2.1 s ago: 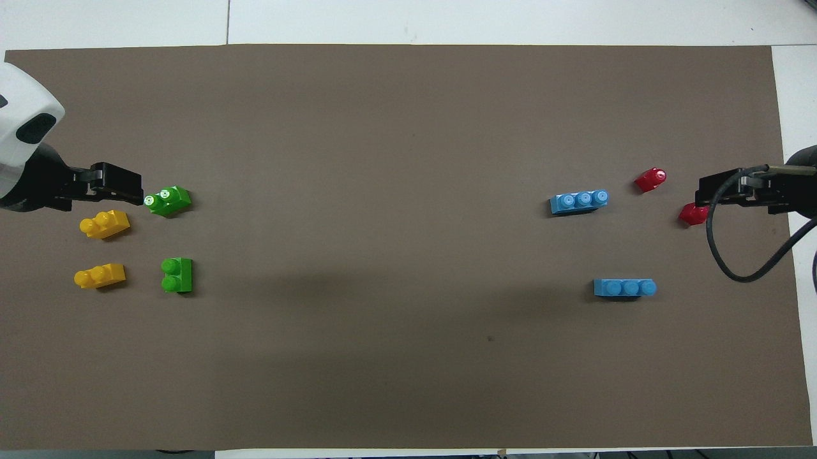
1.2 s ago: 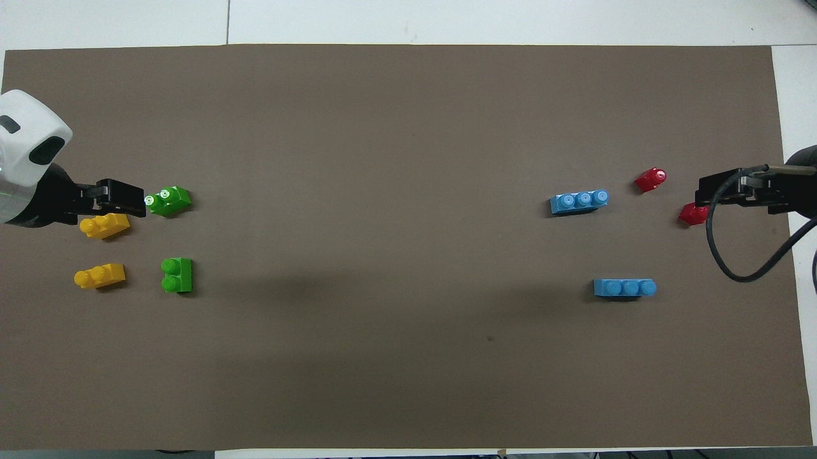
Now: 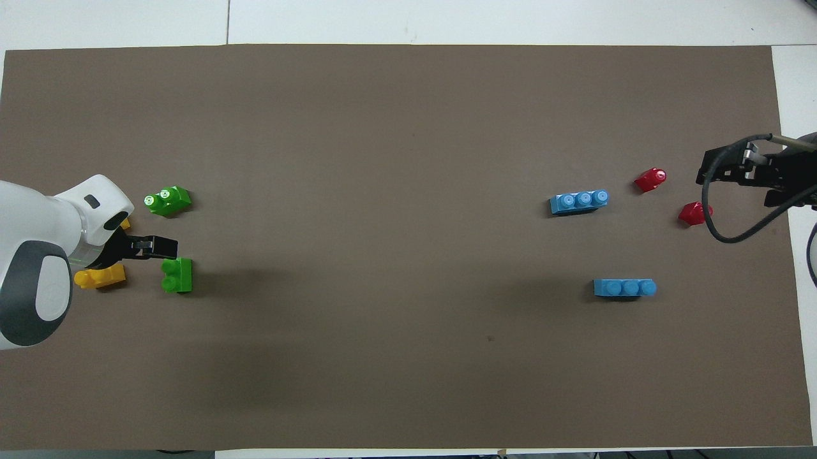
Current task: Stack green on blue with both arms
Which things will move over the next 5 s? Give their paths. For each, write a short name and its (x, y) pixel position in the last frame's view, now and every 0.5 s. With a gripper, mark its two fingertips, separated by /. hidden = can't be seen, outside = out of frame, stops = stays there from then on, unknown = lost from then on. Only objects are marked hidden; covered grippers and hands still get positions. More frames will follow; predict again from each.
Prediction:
green two-stud brick: (177, 275) (177, 275) (177, 275) (178, 275) (176, 270) (166, 255) (180, 246) (200, 244) (215, 243) (230, 243) (235, 240)
blue three-stud brick: (578, 203) (578, 203) (578, 203) (578, 203) (578, 203) (578, 203) (578, 203) (578, 202) (577, 200) (553, 197) (472, 210)
robot's left gripper: (169, 252)/(119, 253) (177, 265)/(130, 267) (186, 274)/(143, 276) (191, 275)/(153, 279) (187, 278)/(170, 280) (173, 255)/(156, 259) (191, 238)/(174, 247) (207, 234)/(194, 246) (222, 232)/(210, 246) (234, 232)/(224, 248) (240, 227)/(231, 243)
robot's right gripper: (765, 197)/(701, 175) (716, 201)/(679, 151) (664, 198)/(645, 146) (628, 197)/(617, 149) (603, 207)/(592, 162) (594, 216)/(582, 173) (596, 218)/(588, 179) (597, 215)/(590, 181) (592, 205)/(589, 189) (576, 193)/(573, 177) (478, 193)/(476, 175)

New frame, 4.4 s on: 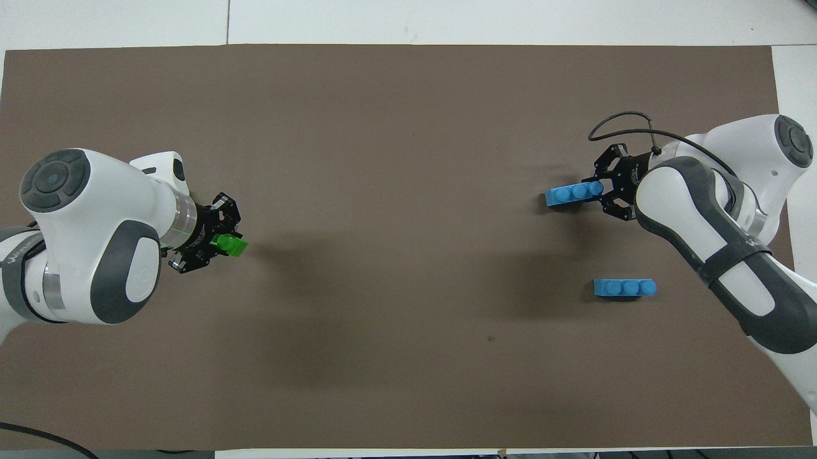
green two-stud brick: (229, 244) (234, 240) (239, 237) (245, 233) (267, 223) (291, 209) (335, 209) (351, 215) (362, 221) stops
blue three-stud brick: (573, 194) (493, 207) (412, 220) (373, 224) stops
robot's left gripper: (234, 233)/(223, 248) (239, 228)/(230, 244) (243, 227)/(236, 243) (249, 222)/(243, 239) (269, 213)/(267, 231) (290, 197)/(291, 216) (336, 199)/(338, 217) (360, 206)/(363, 224) (361, 209)/(363, 226) stops
robot's right gripper: (587, 199)/(584, 183) (511, 187)/(508, 170) (409, 221)/(408, 203) (390, 232)/(390, 215) stops

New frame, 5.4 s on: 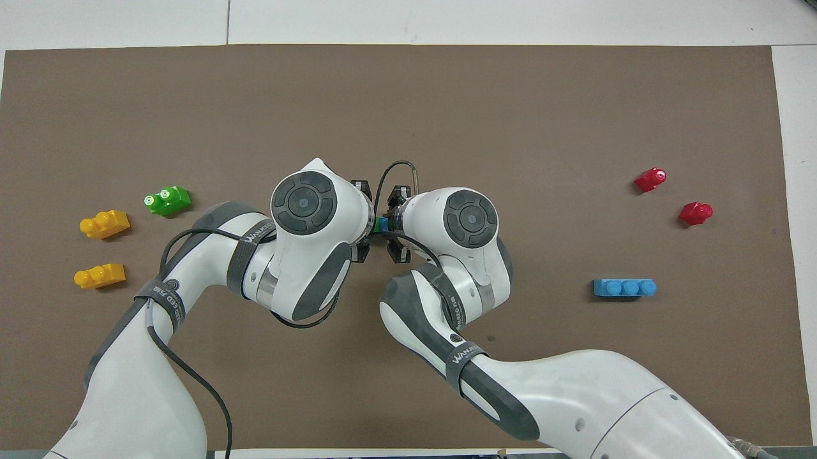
robot's left gripper: (366, 214)/(366, 231) (360, 213)/(359, 238) (334, 181)/(335, 228) (290, 175)/(284, 224) (234, 191)/(207, 237) (157, 216)/(105, 246) (115, 234)/(52, 248) (119, 227)/(57, 239) (120, 221)/(56, 225) (128, 222)/(64, 225) (122, 221)/(57, 221)
robot's right gripper: (386, 233)/(386, 217) (386, 233)/(386, 217) (391, 236)/(391, 211) (393, 243)/(394, 199) (426, 223)/(430, 176) (519, 194)/(497, 148) (652, 181)/(602, 157) (762, 199)/(696, 184) (787, 205)/(720, 190) stops

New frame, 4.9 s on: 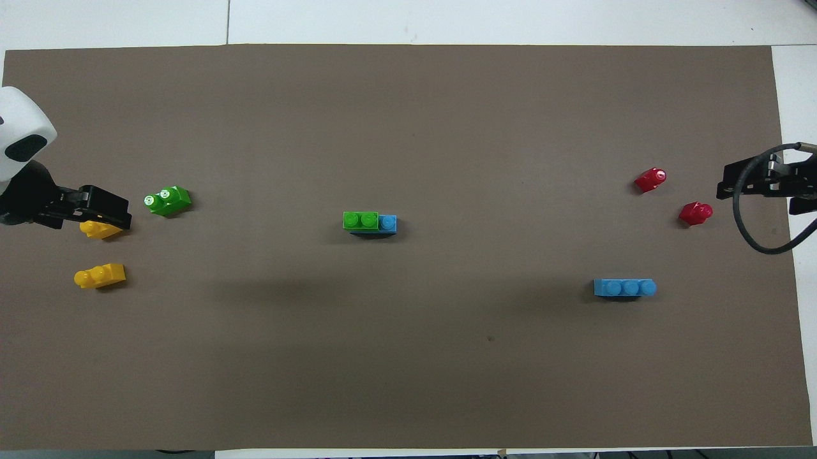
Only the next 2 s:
robot's left gripper: (122, 221)/(58, 221) (116, 221)/(51, 223) (111, 221)/(46, 222) (108, 221)/(41, 222) (104, 221)/(37, 223)

